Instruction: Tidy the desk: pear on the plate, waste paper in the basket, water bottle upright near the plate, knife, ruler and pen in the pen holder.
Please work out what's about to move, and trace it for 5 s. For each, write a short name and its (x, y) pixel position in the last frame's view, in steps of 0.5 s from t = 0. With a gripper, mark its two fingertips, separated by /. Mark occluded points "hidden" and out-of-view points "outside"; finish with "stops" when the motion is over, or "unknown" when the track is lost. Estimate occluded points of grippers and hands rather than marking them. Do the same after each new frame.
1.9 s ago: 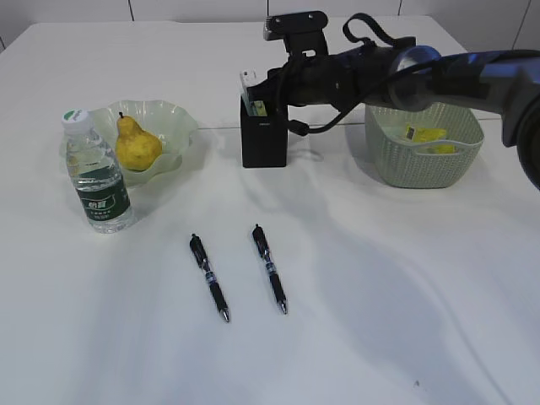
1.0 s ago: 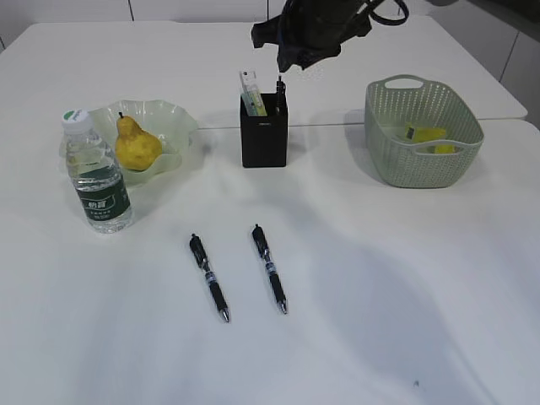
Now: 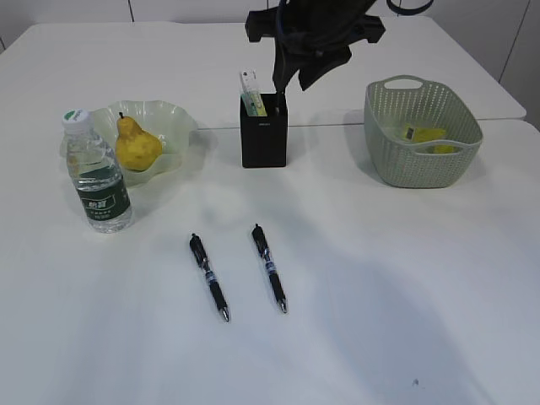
robot's right gripper: (280, 84)/(302, 84) (290, 164)/(312, 161) (308, 231)/(329, 225) (277, 223)/(298, 221) (270, 262)/(292, 261) (248, 253)/(274, 251) (252, 235)/(276, 231) (257, 256)/(282, 249) (261, 267)/(286, 261) (262, 267)/(287, 261) (263, 272)/(288, 265)

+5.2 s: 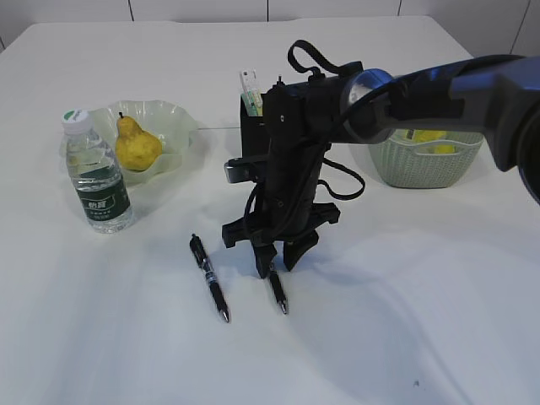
black retractable pen: (270, 269) (275, 267) (283, 259) (255, 182) (246, 72) (247, 26) (251, 33) (258, 43) (263, 46) (265, 56) (265, 70)
robot's right gripper: (263, 272)/(288, 265) (268, 270)/(289, 264) (283, 263)/(289, 261) (250, 181)/(257, 179) (244, 80)/(251, 78) outside (265, 42)/(271, 40) (264, 56)/(269, 54) (263, 47)/(268, 46) (266, 66)/(271, 65) (266, 81)/(271, 80)

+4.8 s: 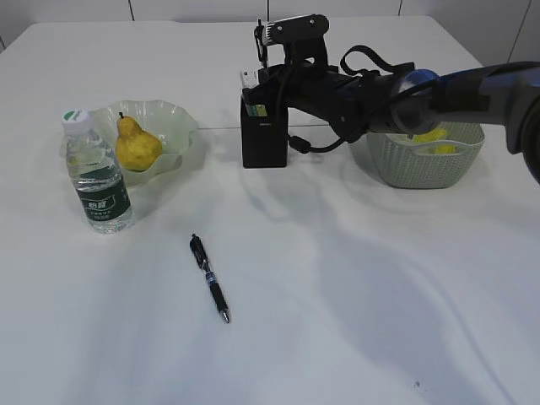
black retractable pen: (265, 69) (264, 74) (262, 81) (260, 94) (255, 125) stops
robot's right gripper: (266, 78)/(272, 77) (265, 79)/(270, 78) (264, 87)/(269, 86) (260, 90)/(272, 85) (260, 92)/(276, 88) (280, 58)/(298, 55) (274, 77)/(294, 75) (207, 130)/(231, 130) (179, 191)/(225, 184) (185, 203)/(230, 193) (199, 209)/(244, 201)

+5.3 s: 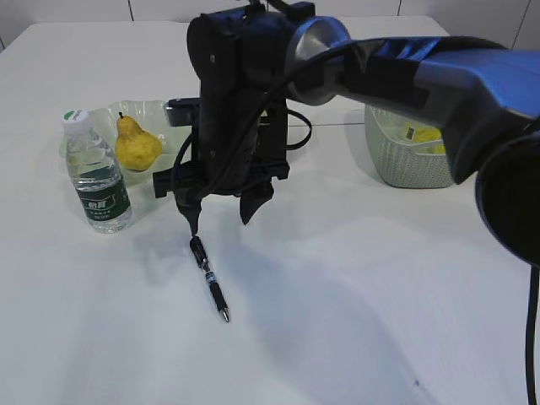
robot's right gripper: (199, 224)/(244, 216) (189, 262)/(233, 250) (196, 272)/(237, 258) (201, 270)/(240, 256) (202, 272)/(240, 257) (206, 270)/(243, 255) (204, 271)/(242, 257) (200, 273)/(239, 259) (201, 276)/(239, 262) stops

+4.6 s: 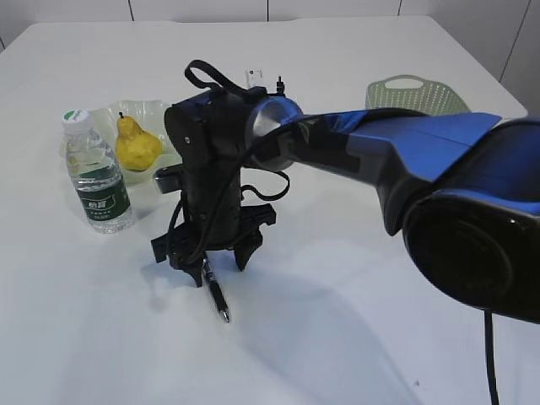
black retractable pen: (209, 278) (209, 276) (209, 244) (209, 211) (209, 178) (264, 40) hidden hidden hidden (289, 14) (281, 50)
robot's right gripper: (202, 278)/(240, 264) (203, 277)/(240, 263) (216, 272)/(228, 267) (213, 263)/(220, 260) (209, 184)/(216, 181) (230, 6)/(239, 3) outside outside outside outside (285, 51)/(290, 50)

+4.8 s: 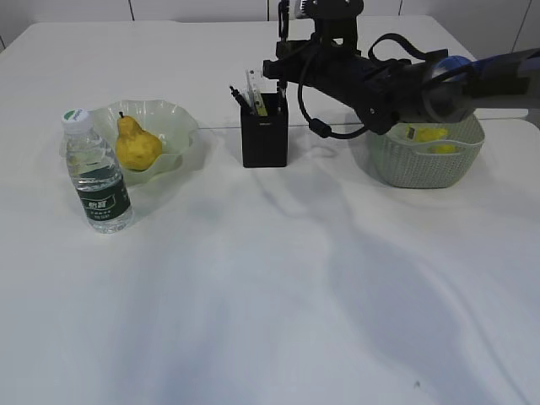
black retractable pen: (283, 46) (278, 56) (274, 68) (272, 82) (272, 82) (262, 108) (256, 121) stops
robot's right gripper: (285, 50)/(290, 50) (280, 57)/(285, 57) (276, 72)/(281, 71) (273, 85)/(277, 84) (272, 86)/(278, 84) (266, 88)/(281, 84) (275, 66)/(292, 63) (356, 28)/(373, 25) (368, 88)/(386, 84) outside outside

